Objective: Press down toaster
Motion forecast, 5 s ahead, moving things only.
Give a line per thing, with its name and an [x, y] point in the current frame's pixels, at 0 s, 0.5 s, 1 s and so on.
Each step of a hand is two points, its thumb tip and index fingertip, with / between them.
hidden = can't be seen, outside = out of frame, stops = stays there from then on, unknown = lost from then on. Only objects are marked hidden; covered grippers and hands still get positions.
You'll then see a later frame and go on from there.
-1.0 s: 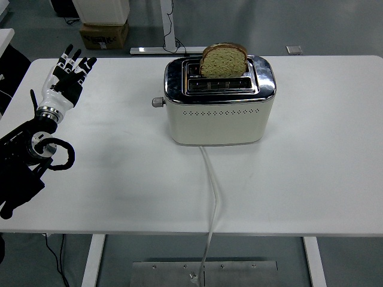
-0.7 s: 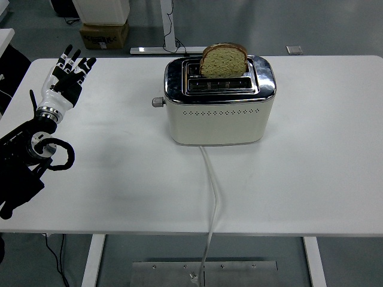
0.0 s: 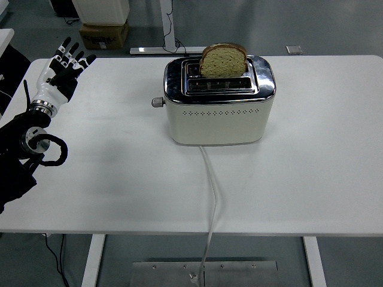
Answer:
black and white robot hand: [95, 56]/[69, 38] [94, 59]/[69, 38] [80, 63]/[57, 34] [87, 82]/[70, 44] [93, 106]/[93, 56] [107, 132]/[122, 80] [110, 137]/[131, 87] [120, 144]/[142, 95] [127, 145]/[150, 96] [134, 149]/[157, 100] [136, 151]/[159, 102]

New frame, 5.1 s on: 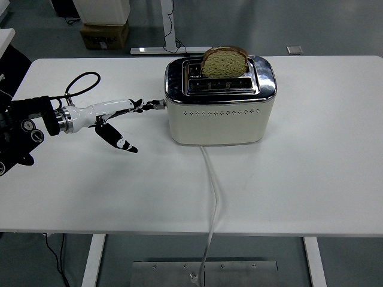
gray toaster lever: [159, 105] [160, 108] [161, 112] [161, 114] [162, 118] [159, 103] stops
slice of bread: [224, 66] [225, 70] [224, 75] [224, 77] [224, 79] [224, 63] stops
black and white robot hand: [136, 151]/[159, 102] [138, 155]/[160, 106] [139, 159]/[160, 111] [139, 161]/[159, 112] [139, 166]/[157, 118] [134, 167]/[150, 121] [128, 152]/[137, 105] [111, 119]/[105, 78] [95, 92]/[77, 60] [88, 76]/[66, 54] [93, 70]/[70, 51]

